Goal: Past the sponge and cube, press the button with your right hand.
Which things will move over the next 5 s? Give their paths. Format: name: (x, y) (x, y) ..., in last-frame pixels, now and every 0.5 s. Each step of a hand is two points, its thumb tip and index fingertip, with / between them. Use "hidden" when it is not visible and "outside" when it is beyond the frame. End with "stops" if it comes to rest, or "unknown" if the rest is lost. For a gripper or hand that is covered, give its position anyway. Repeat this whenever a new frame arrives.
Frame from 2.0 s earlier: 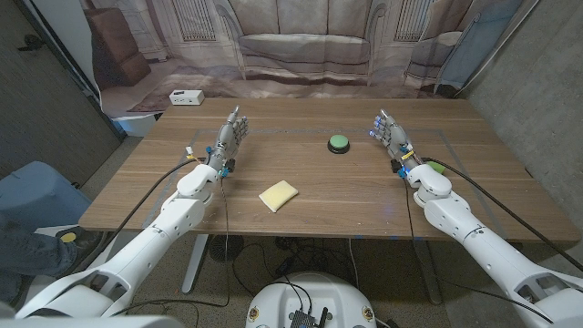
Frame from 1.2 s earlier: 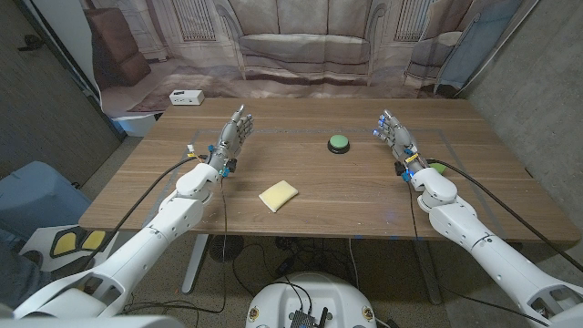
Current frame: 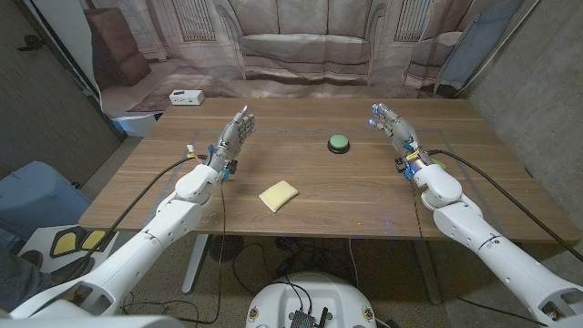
right robot hand: (381, 104)/(373, 107) (377, 103)/(373, 103) (373, 102)/(370, 99) (369, 101)/(368, 96) (364, 100)/(366, 93) (359, 104)/(363, 94) (353, 108)/(359, 97) (347, 112)/(355, 97) (343, 115)/(353, 97) (341, 118)/(353, 97) (337, 122)/(348, 101)

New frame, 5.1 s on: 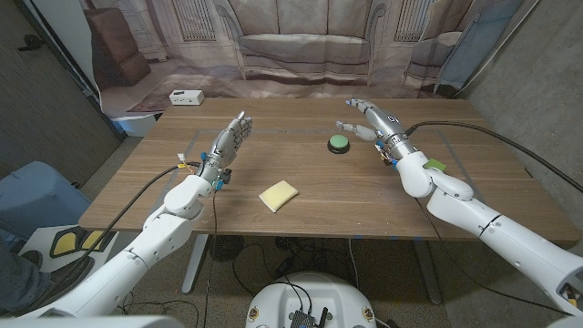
right robot hand: (336, 123)/(347, 102) (331, 128)/(339, 107) (328, 133)/(334, 113) (326, 136)/(331, 117) (322, 139)/(328, 121) (321, 143)/(326, 126) (322, 147)/(327, 131) (323, 150)/(328, 135) stops

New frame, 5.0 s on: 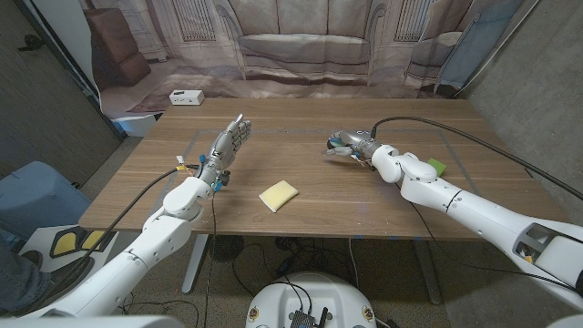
right robot hand: (323, 153)/(330, 138) (324, 154)/(330, 139) (324, 154)/(330, 140) (324, 155)/(331, 140) (325, 154)/(331, 140) (326, 151)/(331, 137) (328, 147)/(332, 133) (330, 143)/(333, 129) (332, 139)/(336, 126) (334, 134)/(340, 121) (339, 128)/(345, 117)

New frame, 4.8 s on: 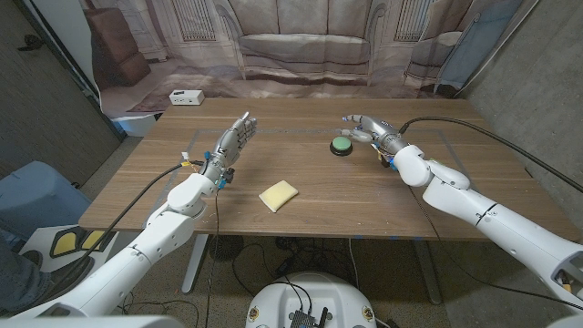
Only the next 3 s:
right robot hand: (337, 131)/(343, 118) (343, 124)/(348, 114) (351, 118)/(355, 111) (360, 111)/(362, 107) (369, 107)/(370, 108) (380, 106)/(375, 109) (388, 107)/(379, 112)

